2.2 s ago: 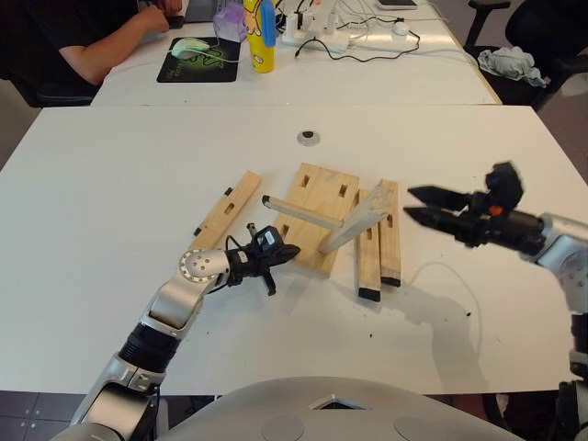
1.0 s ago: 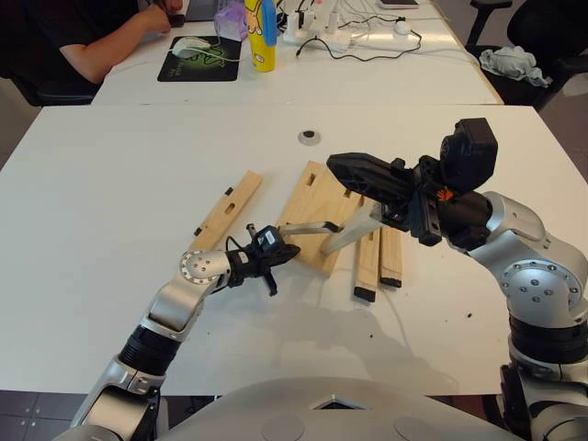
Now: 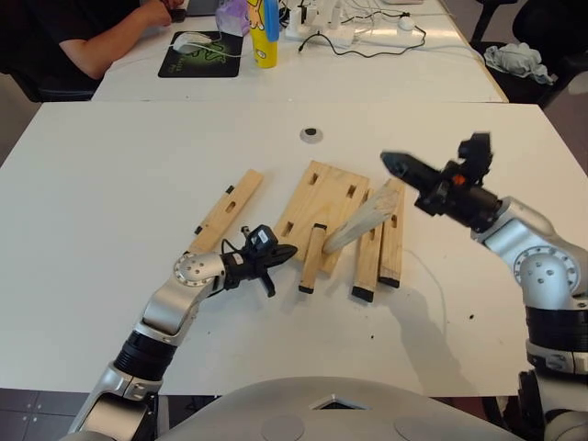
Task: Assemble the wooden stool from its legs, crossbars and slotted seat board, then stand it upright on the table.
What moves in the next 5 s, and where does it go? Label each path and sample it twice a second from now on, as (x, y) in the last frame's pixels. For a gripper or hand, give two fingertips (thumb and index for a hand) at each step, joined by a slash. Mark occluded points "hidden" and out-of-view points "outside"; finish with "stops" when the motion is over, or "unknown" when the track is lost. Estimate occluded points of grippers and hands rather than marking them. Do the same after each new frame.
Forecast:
slotted wooden seat board: (321, 215) (321, 215) (321, 215) (319, 212) (315, 204) (310, 195) stops
wooden stool leg: (361, 220) (361, 220) (361, 220) (363, 213) (366, 196) (370, 180) stops
black-tipped wooden crossbar: (312, 258) (312, 258) (312, 258) (314, 254) (320, 243) (325, 232) (326, 230) stops
left gripper: (297, 247)/(298, 250) (286, 244)/(287, 247) (279, 240)/(279, 243) (279, 237)/(280, 240) (282, 230)/(284, 234) (286, 224)/(288, 227) (297, 228)/(299, 231) (310, 235)/(312, 237) (323, 242)/(325, 243) (336, 240)/(338, 241) (339, 242)/(342, 240)
right gripper: (382, 152)/(380, 155) (367, 248)/(366, 251) (333, 279)/(332, 282) (322, 276)/(321, 279) (333, 256)/(332, 258) (345, 235)/(344, 238) (350, 227)/(349, 230) (354, 222)/(353, 225) (357, 218)/(356, 220) (352, 214)/(351, 216) (351, 212)/(350, 215)

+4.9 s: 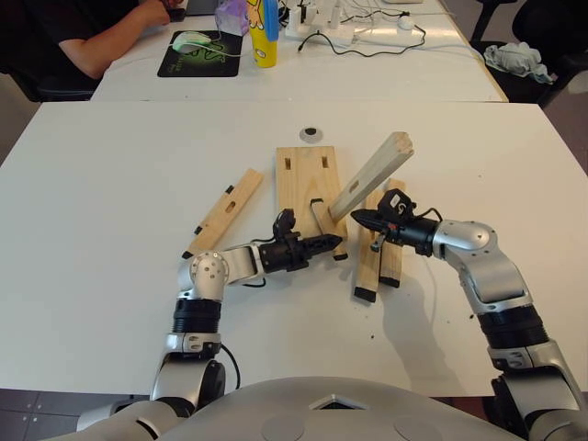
black-tipped wooden crossbar: (328, 229) (332, 228) (305, 230) (268, 255) (288, 266) (293, 258) (293, 257) (293, 259) (292, 260) (292, 262) (289, 250)
left gripper: (340, 241)/(343, 239) (335, 245)/(338, 244) (302, 250)/(305, 253) (256, 268)/(258, 273) (274, 268)/(277, 274) (277, 262)/(281, 267) (278, 261)/(282, 266) (278, 261)/(282, 267) (279, 261)/(282, 268) (278, 264)/(282, 271) (272, 253)/(276, 260)
right gripper: (351, 212)/(350, 215) (350, 211)/(349, 214) (362, 213)/(361, 216) (334, 250)/(334, 254) (295, 246)/(294, 250) (311, 246)/(309, 249) (310, 246)/(308, 249) (304, 243)/(303, 247) (307, 247)/(305, 250) (312, 249)/(310, 253) (329, 242)/(327, 245)
human hand on the left: (164, 13)/(171, 20) (163, 13)/(170, 20) (161, 13)/(168, 21) (158, 13)/(165, 21) (162, 13)/(169, 21) (167, 15)/(175, 23) (166, 15)/(174, 23) (167, 15)/(174, 23) (169, 21)/(176, 29) (170, 27)/(177, 35) (164, 23)/(172, 31)
human hand on the right: (167, 4)/(175, 6) (167, 4)/(175, 6) (166, 4)/(174, 6) (164, 4)/(171, 6) (167, 4)/(175, 6) (170, 6)/(178, 8) (170, 6)/(178, 9) (170, 7)/(179, 10) (172, 12)/(181, 15) (173, 17)/(181, 21) (169, 12)/(177, 16)

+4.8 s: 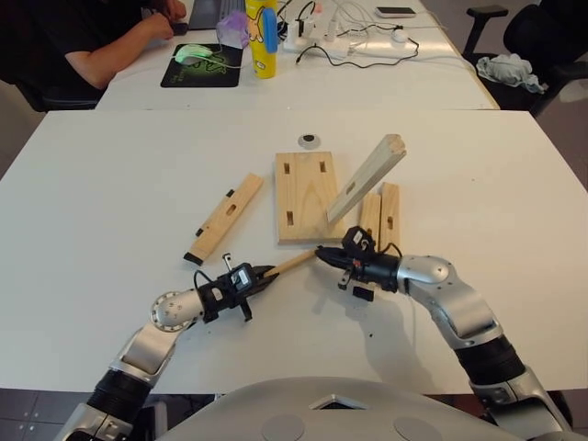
slotted wooden seat board: (310, 194) (310, 194) (310, 194) (310, 194) (309, 194) (309, 197) (308, 199) (307, 201) (305, 203) (301, 205) (300, 205)
wooden stool leg: (370, 176) (370, 176) (370, 176) (370, 176) (370, 176) (373, 178) (376, 180) (378, 182) (373, 182) (363, 186) (361, 188)
black-tipped wooden crossbar: (291, 263) (286, 232) (286, 203) (302, 187) (315, 188) (319, 188) (323, 189) (325, 189) (322, 188) (311, 192) (308, 192)
left gripper: (276, 266)/(279, 273) (267, 232)/(271, 241) (264, 201)/(267, 211) (278, 183)/(282, 194) (290, 182)/(294, 193) (295, 181)/(299, 192) (301, 181)/(305, 192) (304, 180)/(308, 191) (305, 179)/(309, 190) (307, 178)/(310, 193) (284, 157)/(291, 183)
right gripper: (316, 250)/(314, 253) (348, 231)/(345, 233) (371, 209)/(368, 211) (361, 184)/(358, 187) (357, 184)/(354, 186) (359, 188)/(356, 191) (361, 193)/(358, 196) (362, 197)/(359, 199) (361, 198)/(357, 201) (351, 201)/(347, 204) (349, 203)/(345, 206)
human hand on the left: (166, 25)/(174, 33) (162, 19)/(169, 28) (158, 14)/(165, 23) (157, 9)/(163, 17) (147, 3)/(153, 8) stops
human hand on the right: (170, 15)/(178, 18) (168, 9)/(176, 13) (166, 4)/(174, 8) stops

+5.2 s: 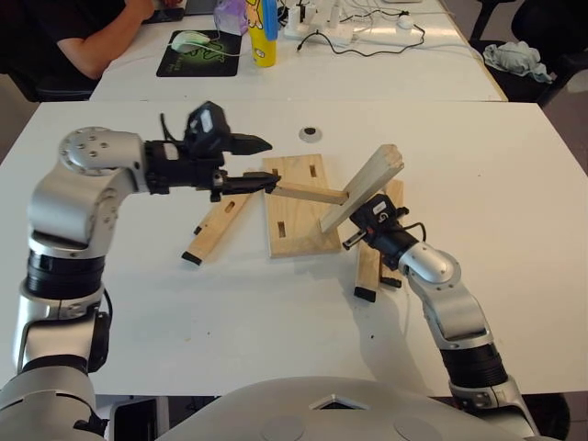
wooden stool leg: (370, 244) (370, 244) (370, 244) (370, 244) (369, 244) (364, 244) (359, 243) (367, 243) (379, 212) (435, 37) (433, 77)
wooden stool leg: (392, 232) (392, 232) (392, 232) (392, 232) (394, 233) (400, 234) (407, 235) stops
left gripper: (272, 147)/(281, 177) (226, 252)/(234, 275) (282, 271)/(296, 293) (289, 261)/(305, 281) (285, 255)/(303, 273) (283, 252)/(300, 269) (280, 249)/(297, 266) (280, 247)/(297, 264) (273, 234)/(288, 253) (250, 232)/(265, 249) (215, 206)/(226, 225)
right gripper: (349, 203)/(345, 206) (370, 209)/(365, 213) (395, 223)/(383, 228) (394, 232)/(369, 239) (387, 221)/(359, 231) (379, 239)/(351, 250) (370, 256)/(344, 269) (380, 255)/(358, 262) (393, 225)/(372, 230) (441, 42)/(423, 39) (459, 74)/(448, 68)
human hand on the left: (149, 3)/(154, 9) (155, 3)/(161, 10) (151, 5)/(157, 12) (154, 6)/(159, 15) (156, 9)/(161, 19) (157, 10)/(163, 20) stops

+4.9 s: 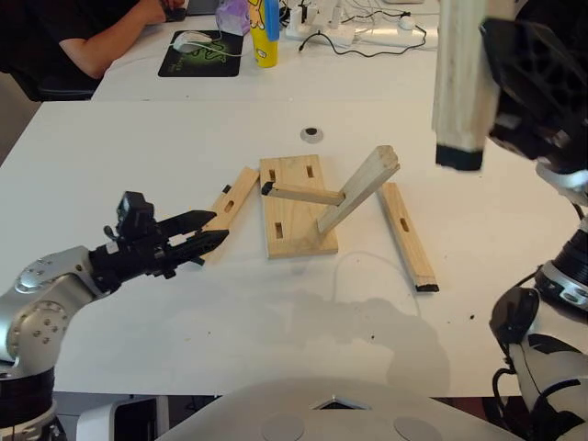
wooden stool leg: (358, 189) (358, 189) (358, 189) (358, 189) (358, 189) (358, 189) (358, 189) (358, 189) (358, 189) (358, 189) (366, 175)
black-tipped wooden crossbar: (302, 193) (302, 193) (302, 193) (302, 193) (302, 193) (302, 193) (302, 193) (302, 193) (302, 193) (302, 193) (313, 183)
wooden stool leg: (469, 46) (289, 199) (284, 209) (283, 203) (279, 235) (277, 235) (274, 234) (272, 233) (221, 194) (170, 155) (185, 157)
left gripper: (217, 214)/(230, 232) (206, 175)/(210, 196) (239, 177)/(239, 195) (253, 177)/(260, 193) (279, 186)/(276, 209) (275, 191)/(273, 213) (271, 197)/(271, 216) (266, 202)/(269, 220) (214, 167)/(220, 182) (161, 133)/(171, 145) (178, 136)/(191, 151)
right gripper: (492, 35)/(481, 22) (327, 228)/(316, 254) (321, 237)/(312, 266) (319, 233)/(312, 263) (317, 251)/(312, 282) (317, 249)/(316, 280) (318, 247)/(320, 277) (318, 245)/(323, 275) (311, 252)/(313, 269) (305, 258)/(303, 263) (317, 254)/(315, 257)
human hand on the left: (160, 10)/(166, 18) (160, 10)/(166, 18) (160, 10)/(166, 18) (159, 10)/(165, 18) (159, 10)/(165, 18) (155, 8)/(161, 15) (150, 5)/(156, 12) (146, 3)/(152, 8) stops

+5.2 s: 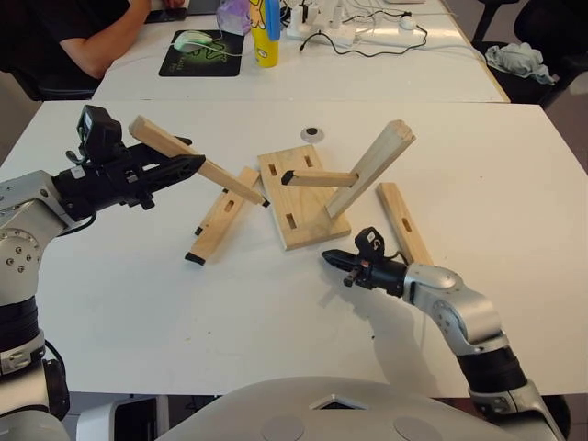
wooden stool leg: (198, 163) (229, 173) (239, 173) (247, 178) (253, 184) (262, 181) (270, 180) stops
left gripper: (192, 141)/(206, 158) (226, 152)/(238, 171) (239, 151)/(249, 173) (248, 156)/(257, 179) (254, 164)/(262, 187) (267, 163)/(274, 186) (278, 161)/(285, 184) stops
right gripper: (323, 252)/(322, 255) (303, 231)/(301, 233) (304, 228)/(302, 231) (304, 226)/(302, 229) (303, 226)/(301, 228) (303, 225)/(301, 228) (302, 225)/(301, 228) (300, 222)/(298, 225) (292, 191)/(290, 194) (283, 145)/(280, 147) (285, 161)/(282, 164)
human hand on the left: (146, 2)/(152, 7) (147, 2)/(153, 8) (149, 2)/(155, 9) (151, 3)/(157, 9) (152, 3)/(158, 10) (156, 4)/(162, 12) stops

